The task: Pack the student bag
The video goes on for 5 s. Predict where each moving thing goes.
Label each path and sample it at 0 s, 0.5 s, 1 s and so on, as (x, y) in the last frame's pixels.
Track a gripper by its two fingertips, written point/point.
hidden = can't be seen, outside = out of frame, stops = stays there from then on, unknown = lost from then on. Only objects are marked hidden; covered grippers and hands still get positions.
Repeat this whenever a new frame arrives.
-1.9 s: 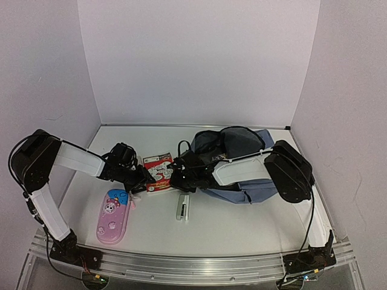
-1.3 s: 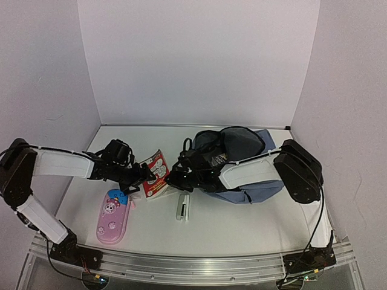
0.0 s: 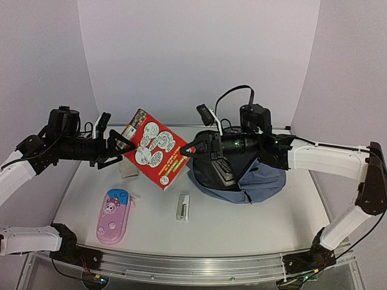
red book: (154, 150) (155, 158) (155, 164) (152, 151) (154, 146) (152, 149) (156, 153) stops
robot's left gripper: (122, 157)/(135, 147) (129, 155)/(139, 143) (137, 149)/(138, 148) (131, 141)/(132, 139) (133, 136)/(133, 134) (131, 139)/(131, 135) (133, 149)/(138, 136) (138, 153)/(140, 146) (139, 150)/(140, 149) stops
robot's right gripper: (181, 151)/(182, 151) (184, 159)/(184, 159) (188, 154)/(190, 155) (195, 150)/(202, 158) (177, 160)/(181, 171) (175, 152)/(175, 154) (181, 154)/(181, 155) (185, 154)/(186, 155) (188, 145)/(192, 151) (239, 122)/(259, 130) (257, 142)/(277, 148)

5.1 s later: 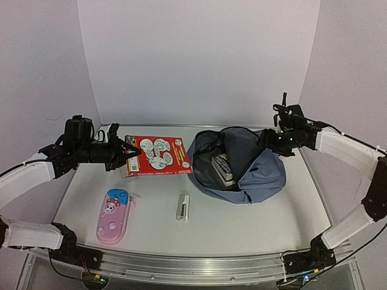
red book: (158, 156) (164, 157) (189, 152) (210, 151) (228, 155) (228, 161) (232, 160) (240, 158) (242, 159) (240, 160) (239, 161)
robot's left gripper: (139, 154)/(140, 152) (139, 156)/(141, 154) (177, 146)/(178, 144) (194, 150)/(195, 148) (214, 153)/(216, 151) (206, 167)/(217, 161) (207, 167)/(214, 164) (223, 164)/(229, 162) (214, 163)/(228, 159) (156, 148)/(173, 141) (117, 172)/(136, 163)
robot's right gripper: (258, 144)/(274, 149) (261, 146)/(261, 146) (264, 135)/(265, 135) (264, 132)/(264, 133) (262, 135)/(262, 135) (262, 136)/(262, 136) (262, 135)/(262, 136) (263, 137)/(264, 137) (268, 138)/(268, 138) (265, 151)/(265, 151) (262, 138)/(278, 149)

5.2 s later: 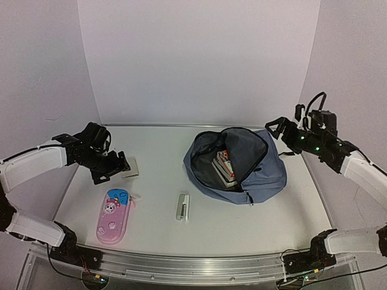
pink and blue pencil case: (113, 216) (113, 216) (121, 216) (137, 215) (137, 215) (138, 214) (140, 211) (145, 204) (159, 209) (172, 219) (174, 221)
robot's left gripper: (109, 179)/(129, 169) (90, 203)/(110, 189) (107, 212)/(123, 198) (120, 211)/(138, 198) (121, 213)/(136, 202) (125, 215)/(138, 205) (129, 212)/(139, 203) (121, 204)/(138, 190) (131, 185)/(147, 176) (143, 198)/(154, 188) (152, 208)/(157, 202)
robot's right gripper: (267, 126)/(282, 137) (242, 127)/(255, 138) (204, 154)/(218, 160) (167, 192)/(181, 196) (149, 206)/(161, 210) (144, 210)/(155, 214) (147, 208)/(151, 209) (153, 197)/(157, 198) (173, 190)/(177, 189) (178, 209)/(180, 207) (179, 212)/(180, 210)

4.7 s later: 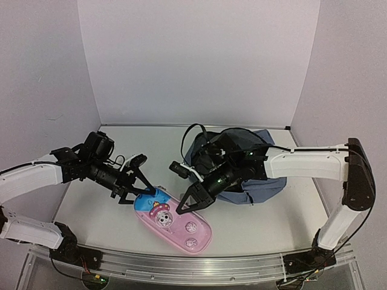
pink and blue pencil case: (173, 221) (174, 222) (172, 210) (178, 189) (184, 169) (188, 157) (197, 149) (208, 147) (221, 145) (230, 146) (229, 149)
robot's left gripper: (146, 202)/(155, 192) (154, 208)/(157, 205) (153, 199)/(156, 197) (154, 165)/(157, 162) (165, 168)/(168, 164) (169, 160)/(172, 156) (183, 144)/(187, 142) (190, 140)/(194, 139) (205, 142)/(208, 139) (211, 149)/(221, 144) (200, 159)/(215, 155)
robot's right gripper: (178, 211)/(180, 209) (179, 213)/(180, 211) (181, 193)/(193, 187) (235, 127)/(258, 132) (256, 137)/(276, 143) (256, 142)/(258, 143) (261, 120)/(261, 120) (258, 121)/(258, 121) stops

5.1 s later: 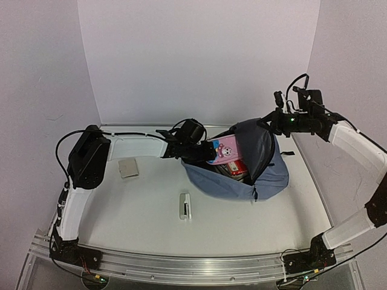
pink and blue pencil case: (229, 149) hidden (247, 149) (245, 150) hidden hidden hidden hidden hidden hidden hidden
robot's left gripper: (200, 159)/(215, 155) (227, 156)/(239, 153) (215, 161)/(233, 160) (175, 150)/(194, 146) (146, 170)/(165, 164) (144, 169)/(162, 162) (167, 175)/(185, 168) (177, 181)/(191, 175) (190, 179)/(196, 175) (195, 175)/(195, 175) (197, 166)/(197, 166)
robot's right gripper: (259, 123)/(259, 123) (258, 123)/(258, 124) (258, 125)/(259, 125) (242, 130)/(242, 131) (201, 152)/(203, 153) (175, 154)/(190, 155) (210, 128)/(232, 132) (240, 185)/(256, 187) (243, 201)/(257, 204) (246, 201)/(247, 201) (239, 194)/(239, 194)

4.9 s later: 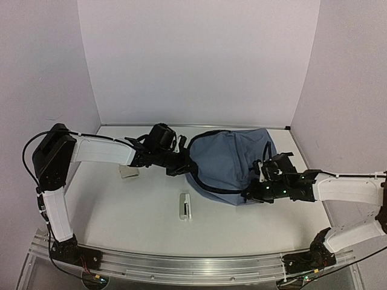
blue backpack: (235, 166) (235, 166) (235, 166) (235, 166) (234, 166) (234, 166) (231, 166) (224, 171) stops
robot's left gripper: (196, 168)/(197, 168) (196, 166)/(196, 166) (193, 167)/(194, 167) (193, 166)/(193, 166) (193, 166)/(193, 166) (193, 166)/(193, 166) (191, 166)/(192, 166) (187, 165)/(190, 164) (168, 159)/(182, 156) (181, 192)/(192, 194) (188, 190)/(196, 191)
robot's right gripper: (242, 194)/(242, 194) (223, 195)/(223, 195) (228, 184)/(235, 186) (244, 199)/(252, 201) (240, 200)/(244, 201) (239, 194)/(240, 194) (220, 194)/(220, 194) (188, 192)/(190, 192) (194, 161)/(209, 163) (215, 167)/(231, 170) (220, 169)/(235, 173)

